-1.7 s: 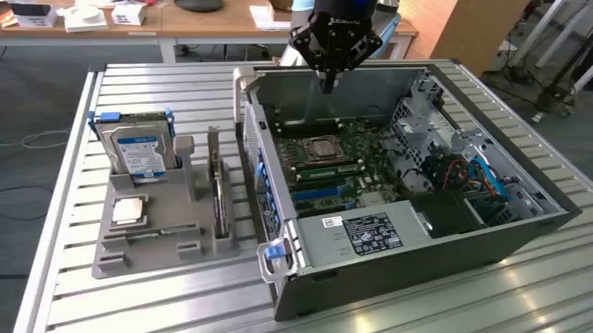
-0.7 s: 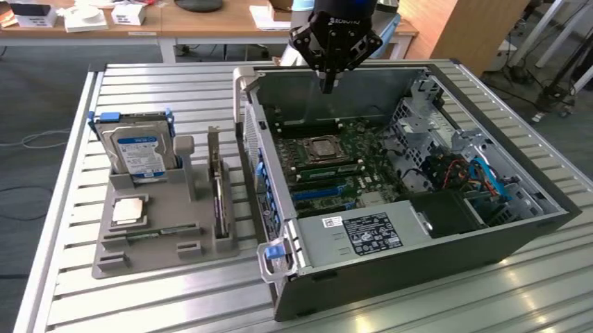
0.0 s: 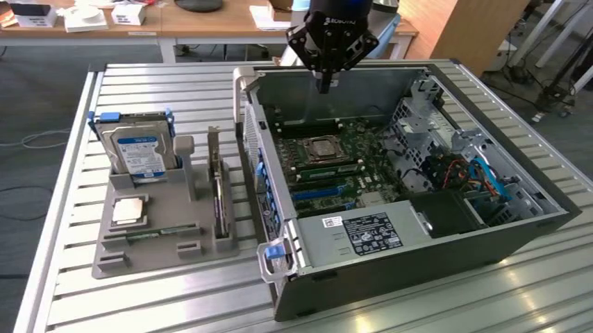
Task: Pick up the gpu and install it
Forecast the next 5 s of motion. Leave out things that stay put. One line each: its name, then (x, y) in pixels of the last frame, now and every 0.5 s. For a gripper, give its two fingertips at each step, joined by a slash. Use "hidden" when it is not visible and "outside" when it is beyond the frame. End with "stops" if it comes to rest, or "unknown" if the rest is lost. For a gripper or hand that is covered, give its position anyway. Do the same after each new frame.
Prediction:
black two-finger gripper: (322, 93)/(326, 93) (316, 93)/(321, 93) (310, 94)/(315, 94) (304, 94)/(308, 94) (297, 94)/(302, 94) (290, 94)/(295, 94) (282, 95)/(286, 95) (272, 96)/(276, 96) (261, 96)/(266, 96) (250, 97)/(254, 97) (239, 97)/(244, 97)

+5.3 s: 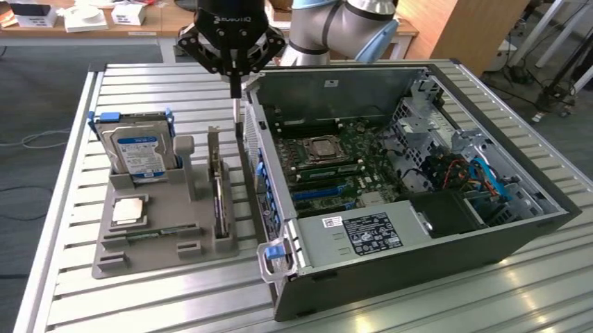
black two-finger gripper: (233, 97)/(238, 97) (228, 98)/(232, 98) (224, 98)/(229, 98) (223, 98)/(228, 98) (222, 100)/(228, 100) (223, 103)/(228, 103) (223, 107)/(229, 107) (224, 113)/(230, 113) (224, 117)/(230, 117) (224, 122)/(230, 122) (224, 126)/(230, 126)

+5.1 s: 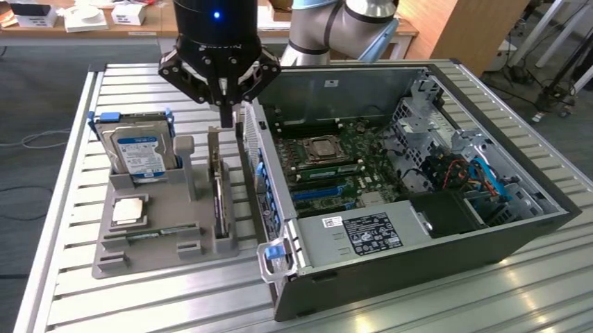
black two-finger gripper: (224, 127)/(230, 127) (222, 128)/(228, 128) (216, 128)/(221, 128) (212, 129)/(219, 129) (210, 129)/(220, 129) (207, 129)/(222, 129) (205, 129)/(223, 129) (203, 130)/(225, 129) (199, 130)/(228, 129) (200, 134)/(228, 132) (200, 139)/(228, 137)

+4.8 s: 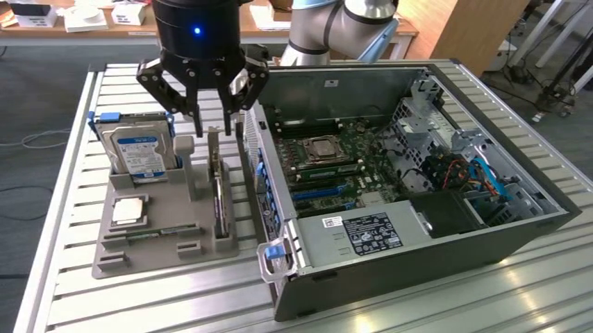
black two-finger gripper: (200, 137)/(228, 135) (200, 142)/(227, 140) (200, 146)/(227, 145) (201, 151)/(227, 150) (201, 155)/(227, 154) (202, 160)/(227, 159) (202, 163)/(227, 162) (203, 167)/(227, 165) (203, 170)/(228, 168) (204, 173)/(228, 171) (204, 176)/(228, 174)

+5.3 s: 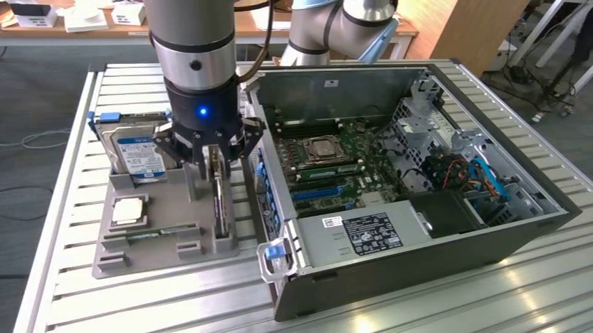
black two-finger gripper: (204, 179)/(228, 177) (205, 182)/(228, 181) (205, 185)/(228, 183) (206, 187)/(228, 185) (206, 190)/(229, 188) (207, 192)/(229, 190) (207, 194)/(229, 192) (207, 196)/(229, 194) stops

